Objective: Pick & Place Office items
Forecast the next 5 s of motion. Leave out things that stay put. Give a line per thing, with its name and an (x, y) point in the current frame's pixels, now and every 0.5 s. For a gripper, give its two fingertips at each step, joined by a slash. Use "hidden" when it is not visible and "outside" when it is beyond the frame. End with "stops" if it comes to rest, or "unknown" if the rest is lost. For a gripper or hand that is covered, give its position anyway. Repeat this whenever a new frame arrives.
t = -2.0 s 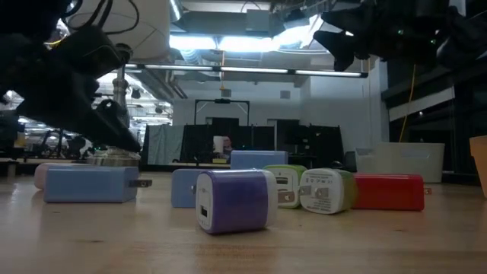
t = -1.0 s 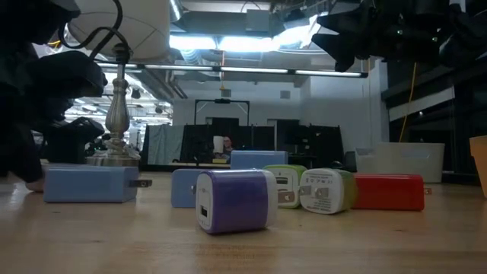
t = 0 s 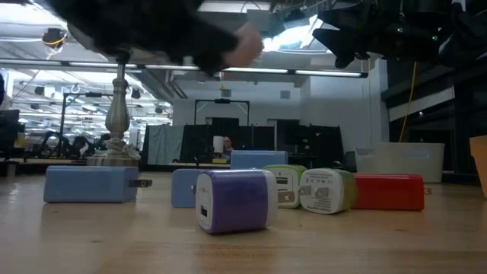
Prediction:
pink USB charger: (242, 46) (368, 29) (439, 16) (457, 21) (432, 30) (296, 38) (270, 48) (261, 46) (272, 34) (276, 37) (277, 39)
robot's left gripper: (252, 60)/(242, 48) (374, 46)/(372, 34) (448, 13)/outside outside (437, 39)/(438, 29) (269, 58)/(267, 56) (250, 48)/(250, 59) (261, 41)/(262, 54) (272, 30)/(274, 41) (279, 37)/(281, 48) (279, 34)/(281, 45)
robot's right gripper: (317, 14)/(310, 30) (310, 34)/(313, 44) (313, 52)/(322, 58) (312, 50)/(320, 57) (312, 49)/(319, 56) (316, 36)/(320, 47) (294, 28)/(294, 48) (276, 31)/(277, 50) (276, 30)/(277, 49) (276, 29)/(277, 47) (276, 30)/(276, 44)

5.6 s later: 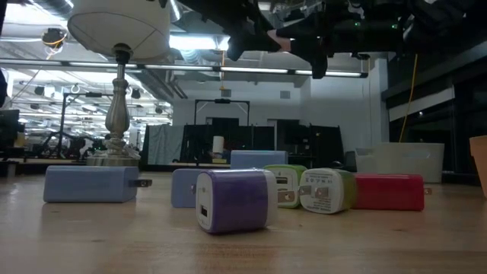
pink USB charger: (279, 41) (285, 67) (326, 94) (381, 102) (444, 105) hidden hidden hidden hidden hidden hidden
robot's left gripper: (278, 35)/(280, 46) (262, 18)/(267, 31) (217, 41)/(217, 42) (193, 64)/(194, 61) (192, 65)/(194, 63) (193, 65)/(193, 62) (193, 65)/(193, 61) (176, 99)/(169, 92) (140, 131)/(125, 113) (119, 166)/(95, 163) (102, 163)/(73, 149)
robot's right gripper: (276, 34)/(276, 44) (279, 61)/(282, 67) (320, 88)/(326, 92) (373, 101)/(379, 107) (465, 96)/(465, 108) outside outside (409, 9)/(407, 34) (364, 49)/(370, 60) (356, 50)/(361, 60) (357, 51)/(361, 61)

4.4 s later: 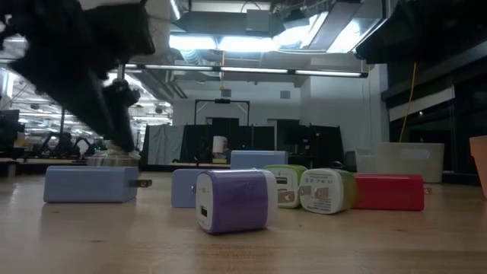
light blue USB charger: (91, 184) (86, 185) (84, 175) (98, 172) (198, 136) (242, 63) (250, 67) (249, 75) (248, 80) (259, 87) (310, 84)
robot's left gripper: (130, 151)/(109, 140) (105, 163)/(76, 150) (89, 191)/(67, 186) (97, 197)/(84, 199) (194, 150)/(193, 151) (246, 79)/(245, 75) (255, 83)/(254, 80) (254, 87)/(252, 84) (250, 94)/(249, 92) (249, 95)/(248, 93) (235, 72)/(235, 71)
robot's right gripper: (356, 51)/(362, 61) (357, 51)/(361, 61) (358, 51)/(361, 61) (358, 51)/(361, 61) (344, 38)/(349, 49) (294, 35)/(297, 47) (256, 51)/(258, 65) (238, 54)/(240, 67) (241, 67)/(243, 76) (243, 76)/(246, 80) (298, 79)/(301, 82)

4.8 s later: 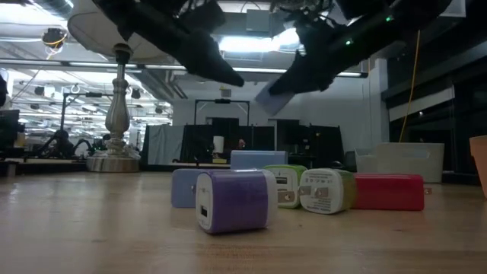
light blue USB charger: (275, 97) (363, 65) hidden hidden hidden hidden hidden hidden hidden hidden hidden
robot's left gripper: (243, 85)/(243, 85) (227, 71)/(226, 69) (228, 71)/(227, 69) (228, 71)/(226, 69) (227, 72)/(227, 70) (228, 89)/(222, 82) (245, 120)/(228, 114) (255, 153)/(243, 149) (260, 144)/(248, 135) (262, 175)/(255, 172) (263, 174)/(260, 170)
robot's right gripper: (269, 91)/(272, 94) (356, 61)/(358, 67) (460, 57)/(454, 73) outside outside (443, 22)/(436, 50) (406, 27)/(408, 44) (401, 31)/(403, 47) stops

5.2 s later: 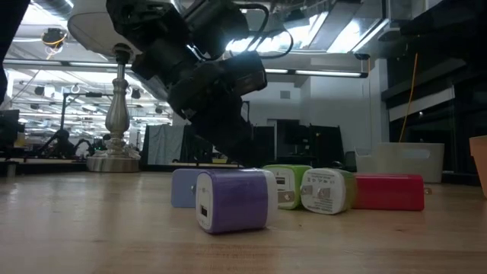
light blue USB charger: hidden hidden hidden hidden (293, 88) (273, 33) (274, 37) (275, 28) stops
robot's left gripper: (263, 174)/(259, 169) (278, 155)/(285, 143) (263, 178)/(270, 177) (274, 190)/(281, 194) (304, 82)/(296, 61) (279, 52)/(262, 23) (280, 52)/(265, 26) (281, 43)/(265, 15) stops
robot's right gripper: (401, 31)/(403, 47) (402, 32)/(403, 48) (402, 32)/(403, 48) (401, 30)/(403, 46) (377, 50)/(382, 55) (324, 25)/(324, 31) (315, 11)/(311, 20) (300, 20)/(298, 28) (302, 6)/(296, 22) (297, 8)/(290, 25) (261, 26)/(258, 39)

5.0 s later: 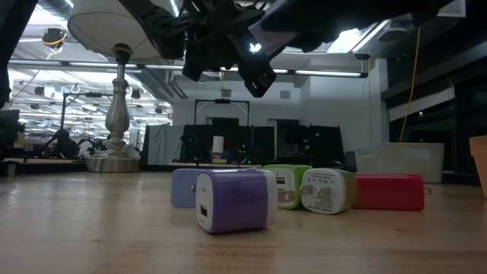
light blue USB charger: (275, 28) (272, 28) (315, 51) (358, 74) (384, 88) hidden hidden hidden hidden hidden hidden
robot's left gripper: (281, 43)/(265, 16) (280, 44)/(263, 18) (281, 51)/(265, 26) (285, 70)/(270, 47) (278, 78)/(267, 62) (277, 77)/(265, 61) (276, 79)/(264, 63) (274, 82)/(261, 66) (275, 96)/(269, 85) (251, 88)/(250, 82) (212, 113)/(184, 119)
robot's right gripper: (261, 26)/(258, 39) (262, 32)/(260, 41) (265, 40)/(264, 43) (307, 56)/(305, 58) (435, 111)/(429, 117) outside outside outside outside (373, 10)/(382, 24) (348, 56)/(362, 62)

